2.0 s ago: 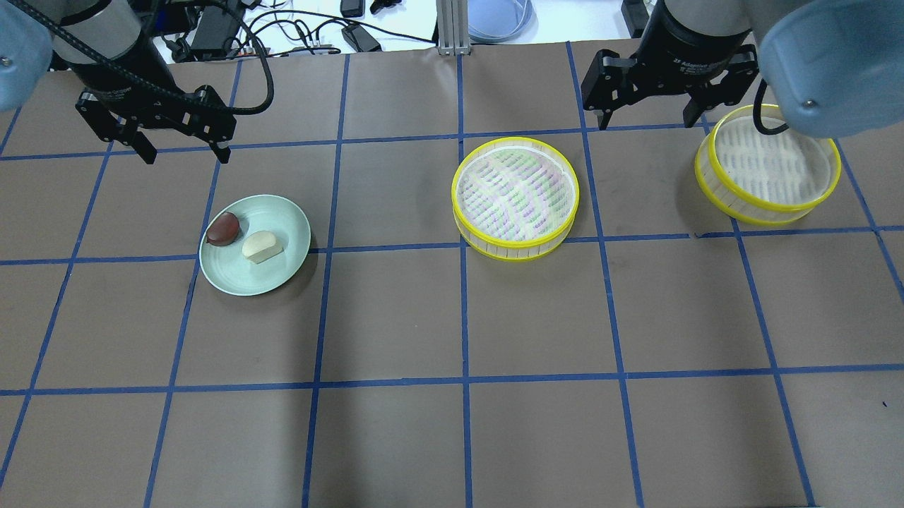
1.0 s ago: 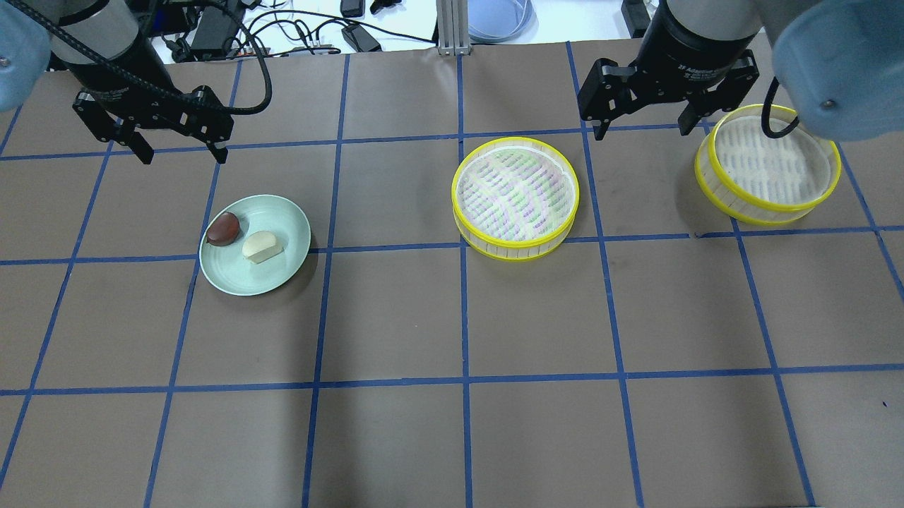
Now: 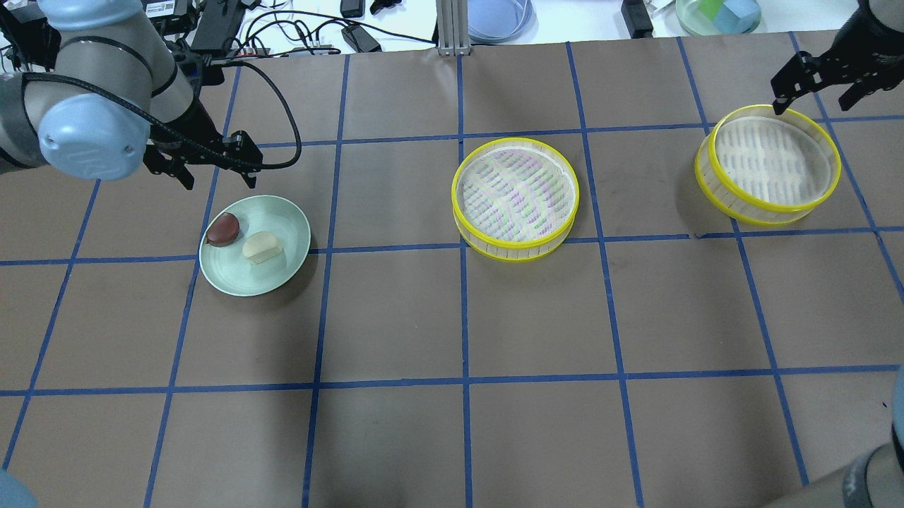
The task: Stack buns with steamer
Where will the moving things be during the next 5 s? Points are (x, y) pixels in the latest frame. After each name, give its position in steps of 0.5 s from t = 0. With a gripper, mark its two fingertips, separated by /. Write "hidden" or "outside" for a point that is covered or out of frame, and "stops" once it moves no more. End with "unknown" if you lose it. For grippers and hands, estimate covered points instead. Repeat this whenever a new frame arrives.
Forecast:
white bun: (261, 247) (261, 247) (261, 247) (261, 247) (261, 191) (317, 160) (434, 143) (462, 161) (474, 172) stops
yellow-rimmed steamer tray: (767, 164) (767, 164) (767, 164) (767, 164) (770, 171) (774, 168) (784, 155) (785, 154) (778, 149) (737, 134) (654, 118)
robot's left gripper: (209, 198)/(263, 196) (230, 213)/(277, 216) (249, 235)/(279, 240) (265, 245)/(271, 246) (256, 187)/(262, 188) (334, 143)/(338, 142) (433, 138)/(437, 136) (467, 160)/(470, 157) (471, 174)/(487, 158) (425, 148)/(467, 119) (292, 132)/(342, 120)
robot's right gripper: (798, 111)/(857, 107) (820, 134)/(877, 127) (816, 151)/(866, 142) (807, 158)/(848, 151) (820, 159)/(832, 156) (830, 154)/(834, 153) (844, 141)/(849, 140) (845, 139)/(851, 139) (839, 136)/(845, 135) (815, 121)/(821, 121) (725, 111)/(731, 111)

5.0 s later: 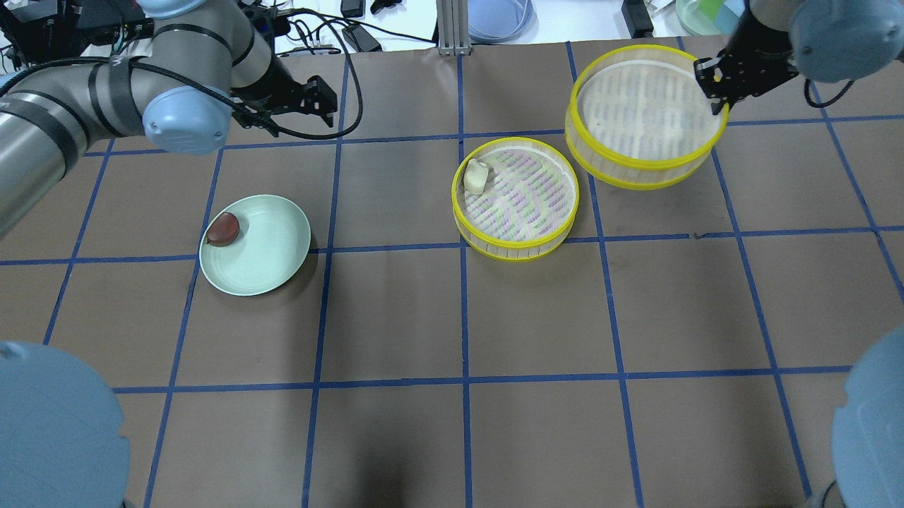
brown bun: (223, 229) (223, 229) (223, 229) (223, 229) (223, 229) (216, 210) (217, 181) (239, 150) (335, 123) (459, 129) (494, 147)
yellow-rimmed steamer tray: (647, 117) (573, 133) (532, 150) (521, 163) (519, 171) (518, 177) stops
robot's left gripper: (285, 133)/(335, 123) (209, 183)/(257, 190) (188, 217)/(230, 232) (206, 224)/(241, 235) (221, 230)/(232, 233) (220, 219)/(223, 220) (207, 181)/(211, 182) (257, 132)/(261, 131) (382, 112)/(386, 110) (467, 121)/(470, 118) (487, 159)/(502, 147)
robot's right gripper: (718, 111)/(724, 111) (625, 129)/(631, 129) (594, 159)/(599, 160) (581, 175)/(585, 176) (581, 180)/(586, 180) (581, 185)/(586, 186) (570, 185)/(594, 189) (571, 152)/(627, 160) (603, 138)/(673, 146) (612, 131)/(688, 138) (606, 131)/(682, 134)

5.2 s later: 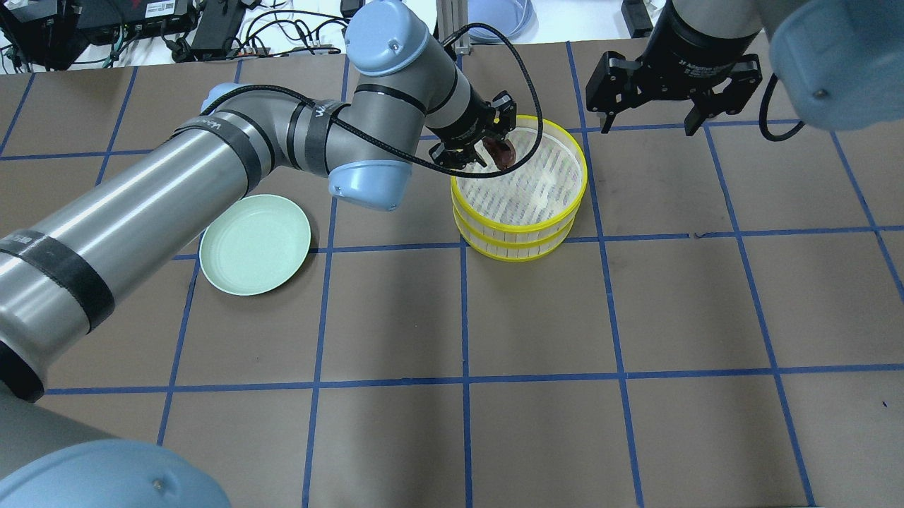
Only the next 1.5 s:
brown bun: (500, 152) (506, 156) (512, 159) (518, 162)
robot's left gripper: (482, 165)/(508, 144) (466, 165)/(510, 130) (380, 137)/(430, 110) (246, 129)/(305, 115)

